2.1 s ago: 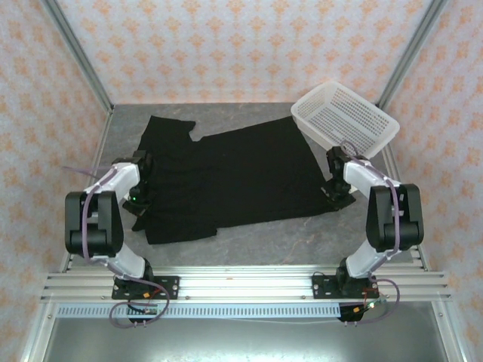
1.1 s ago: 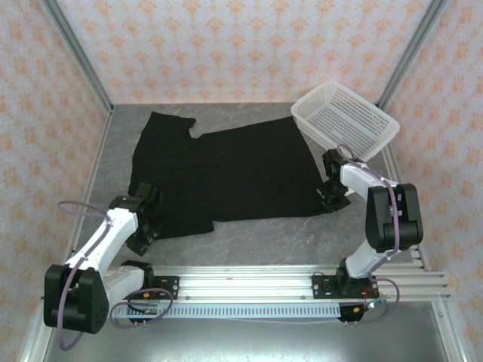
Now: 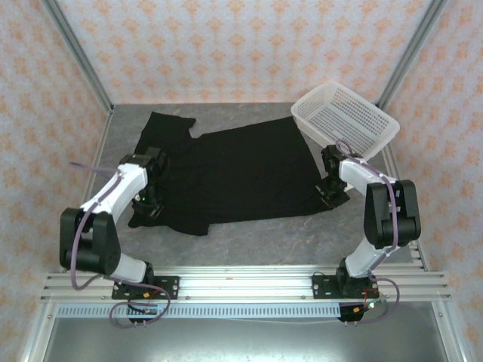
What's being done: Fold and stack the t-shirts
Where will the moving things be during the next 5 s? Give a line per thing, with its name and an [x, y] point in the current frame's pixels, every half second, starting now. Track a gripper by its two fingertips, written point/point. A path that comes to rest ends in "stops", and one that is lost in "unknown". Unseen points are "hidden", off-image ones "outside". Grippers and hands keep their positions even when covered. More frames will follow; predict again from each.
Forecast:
robot's left gripper: [154, 214]/[155, 214] [161, 193]/[172, 183] [148, 202]/[154, 197] [150, 206]/[156, 203] [152, 205]/[155, 203] [152, 204]/[153, 204] [147, 223]/[147, 223] [149, 251]/[149, 251] [146, 238]/[147, 237] [151, 227]/[151, 227] [154, 207]/[155, 207]
robot's right gripper: [328, 203]/[328, 203] [328, 202]/[328, 202] [328, 201]/[328, 201] [328, 201]/[328, 201] [328, 201]/[328, 201] [328, 201]/[328, 201] [328, 201]/[328, 202] [330, 204]/[330, 204] [336, 203]/[336, 203] [339, 202]/[339, 202] [313, 193]/[313, 194]

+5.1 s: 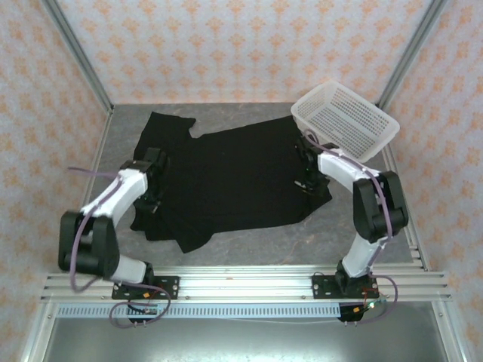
black t-shirt: [222, 178] [223, 165] [223, 156] [218, 157] [217, 168] [220, 176] [223, 178] [225, 177] [224, 172] [224, 167] [224, 164]
robot's left gripper: [154, 206]/[154, 205] [154, 182]/[154, 182] [150, 157]/[150, 157] [142, 195]/[142, 195] [134, 236]/[134, 235] [136, 250]/[136, 250] [137, 245]/[137, 244] [134, 210]/[134, 210] [125, 188]/[125, 188] [125, 177]/[125, 177] [127, 163]/[128, 163]
robot's right gripper: [309, 191]/[309, 191] [301, 178]/[301, 178] [296, 165]/[296, 165] [310, 172]/[310, 172] [326, 193]/[326, 193] [335, 205]/[335, 205] [336, 216]/[336, 216] [336, 204]/[336, 204] [330, 191]/[330, 191] [327, 180]/[327, 180] [324, 171]/[324, 172]

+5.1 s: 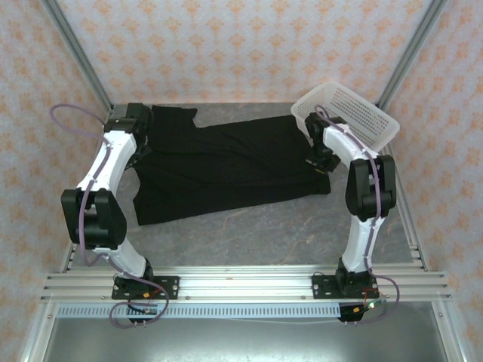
black t-shirt: [224, 163] [224, 161] [224, 161] [224, 161] [224, 161] [224, 161] [224, 167] [224, 176] [224, 186] stops
robot's left gripper: [128, 160]/[128, 160] [127, 155]/[127, 154] [130, 151]/[134, 150] [125, 198]/[138, 189] [141, 230]/[149, 218] [142, 217]/[144, 214] [136, 207]/[136, 206] [127, 219]/[127, 219] [121, 227]/[129, 218] [157, 214]/[165, 204] [171, 211]/[172, 209]
robot's right gripper: [324, 171]/[324, 171] [321, 166]/[321, 166] [318, 164]/[319, 164] [322, 167]/[334, 173] [324, 191]/[337, 200] [320, 190]/[329, 199] [322, 189]/[322, 189] [327, 214]/[327, 214] [330, 222]/[336, 228] [318, 201]/[327, 211] [314, 197]/[323, 206]

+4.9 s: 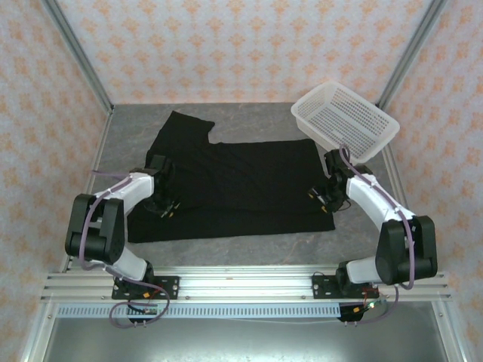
black t-shirt: [224, 186] [224, 186] [224, 186] [224, 186] [224, 186] [224, 186] [224, 186] [224, 186] [223, 187] [214, 190] [204, 194]
robot's left gripper: [170, 213]/[174, 208] [172, 195]/[173, 194] [185, 183]/[185, 183] [177, 181]/[191, 179] [204, 201]/[218, 196] [216, 200]/[228, 194] [223, 196]/[232, 192] [192, 192]/[199, 188] [156, 201]/[161, 197] [138, 214]/[143, 209] [122, 220]/[126, 215]
robot's right gripper: [314, 197]/[323, 206] [315, 197]/[323, 206] [314, 197]/[322, 205] [313, 196]/[323, 207] [308, 197]/[318, 213] [308, 183]/[316, 198] [315, 179]/[321, 191] [322, 183]/[325, 188] [315, 200]/[318, 204] [306, 205]/[310, 210] [293, 211]/[298, 217]

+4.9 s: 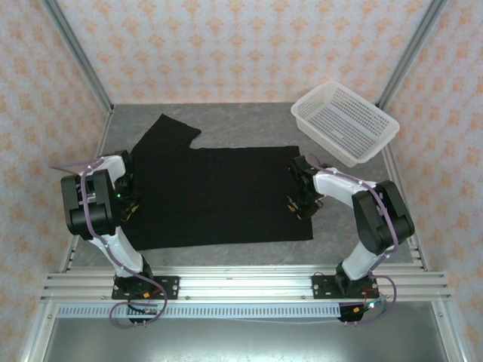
black t-shirt: [205, 194] [203, 195] [203, 195] [203, 195] [203, 195] [203, 195] [203, 195] [203, 195] [203, 195] [211, 193] [220, 190]
robot's left gripper: [124, 219]/[129, 214] [122, 185]/[130, 177] [151, 130]/[158, 124] [150, 123]/[159, 114] [153, 126]/[162, 116] [150, 141]/[160, 133] [153, 136]/[153, 136] [151, 126]/[151, 126] [156, 128]/[156, 128] [156, 126]/[156, 126] [166, 121]/[167, 121]
robot's right gripper: [294, 211]/[299, 216] [293, 188]/[303, 195] [284, 145]/[297, 150] [284, 151]/[297, 156] [284, 156]/[297, 161] [282, 153]/[295, 159] [283, 154]/[296, 159] [289, 148]/[302, 153] [290, 146]/[299, 149] [299, 148]/[299, 148] [317, 143]/[318, 143]

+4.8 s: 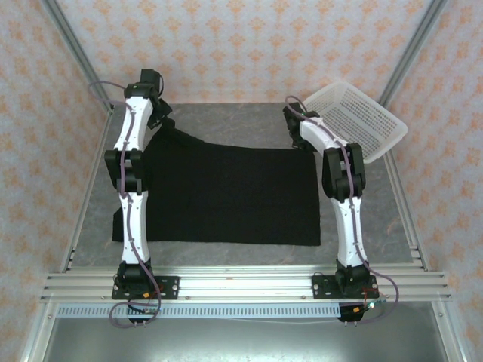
black t-shirt: [215, 192] [222, 189] [222, 194] [222, 203] [222, 208] stops
robot's left gripper: [159, 121]/[160, 121] [169, 122]/[170, 122] [154, 132]/[154, 131] [141, 165]/[142, 165] [137, 189]/[138, 189] [140, 214]/[140, 213] [141, 219]/[142, 219] [139, 218]/[139, 218] [138, 219]/[139, 219] [138, 221]/[139, 221] [140, 224]/[140, 224]
robot's right gripper: [313, 147]/[313, 147] [316, 142]/[316, 142] [321, 153]/[321, 153] [324, 173]/[324, 173] [323, 184]/[324, 184] [323, 189]/[324, 189] [324, 189]/[324, 189] [324, 195]/[324, 195] [324, 195]/[324, 195] [321, 200]/[329, 202] [315, 202]/[321, 204]

